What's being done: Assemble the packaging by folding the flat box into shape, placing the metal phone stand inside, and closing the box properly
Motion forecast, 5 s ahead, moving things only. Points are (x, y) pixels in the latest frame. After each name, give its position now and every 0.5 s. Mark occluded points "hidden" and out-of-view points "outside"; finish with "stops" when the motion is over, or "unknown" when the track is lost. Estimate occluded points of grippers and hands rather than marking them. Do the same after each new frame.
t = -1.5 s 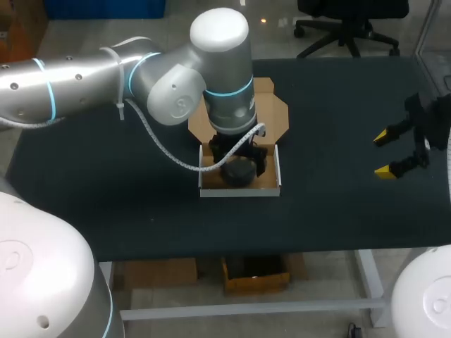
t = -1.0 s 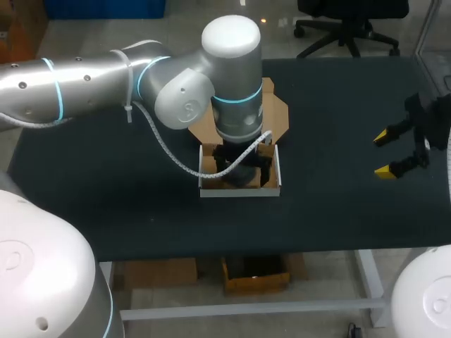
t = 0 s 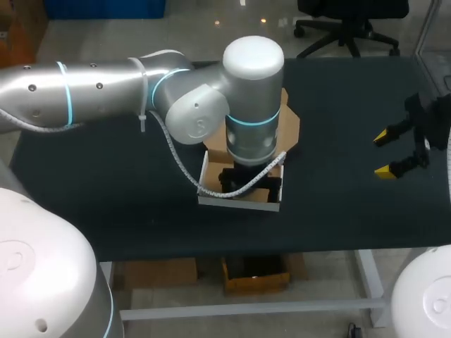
white cardboard box: (247, 149) (241, 156) (235, 163) stops
dark metal phone stand: (242, 181) (239, 188) (236, 196) stops
robot's left gripper: (249, 199) (248, 208) (246, 216) (245, 211) (241, 202) (212, 185) (184, 170) (166, 157) (160, 152) (163, 143) (164, 143)
robot's right gripper: (381, 155) (381, 155) (381, 155) (381, 155) (381, 155) (381, 155) (381, 155) (379, 154) (372, 140) (366, 130) (356, 120)

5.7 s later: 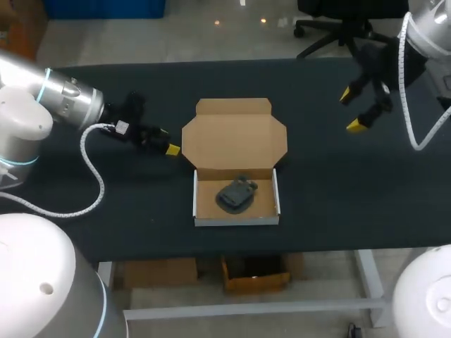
robot's left gripper: (169, 142) (182, 138) (192, 139) (197, 140) stops
robot's right gripper: (350, 112) (346, 109) (344, 109) (342, 109) (342, 109) (341, 109) (341, 109) (341, 109) (341, 108) (338, 98) (321, 88)

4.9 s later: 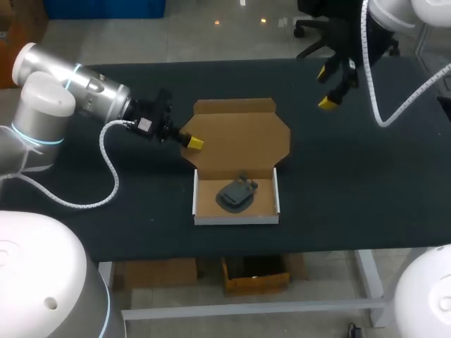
white cardboard box: (236, 162) (236, 162) (238, 166) (239, 169) (240, 171) stops
robot's left gripper: (198, 142) (198, 142) (199, 145) (199, 148) (201, 150) stops
robot's right gripper: (325, 89) (312, 83) (311, 82) (308, 81) (305, 80) (304, 79) (306, 77) (289, 75) (264, 74) (251, 83) (245, 99)

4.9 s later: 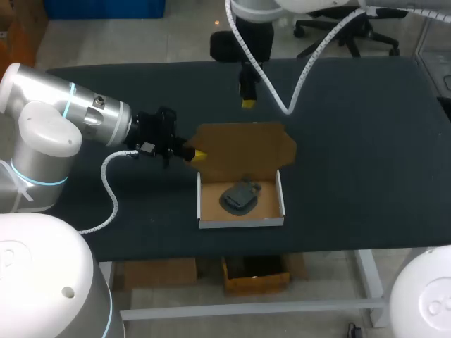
robot's right gripper: (246, 96) (242, 108) (240, 116) (243, 124) (243, 127) (243, 131) (242, 133) (240, 134) (238, 130) (244, 116) (249, 101)

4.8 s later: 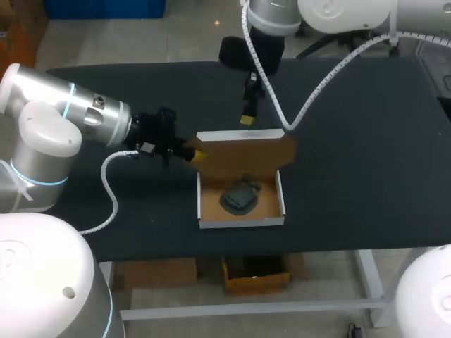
white cardboard box: (241, 177) (241, 177) (241, 177) (242, 182) (241, 185) (240, 188) (240, 192) (241, 195) (241, 198) stops
robot's left gripper: (201, 152) (201, 152) (201, 152) (201, 156) (200, 159) (200, 163) (200, 166) (201, 169) (201, 174) stops
robot's right gripper: (247, 106) (248, 98) (248, 98) (248, 98) (248, 98) (251, 104) (257, 111) (265, 130) (269, 137) (272, 140) (278, 149)

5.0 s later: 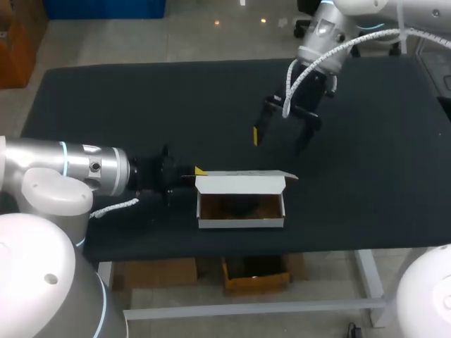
robot's left gripper: (201, 177) (201, 181) (201, 184) (201, 186) (201, 187) (202, 188) (202, 188) (201, 188) (199, 188) (190, 187) (175, 190)
robot's right gripper: (278, 149) (280, 155) (283, 159) (284, 167) (287, 175) (288, 179) (288, 181) stops

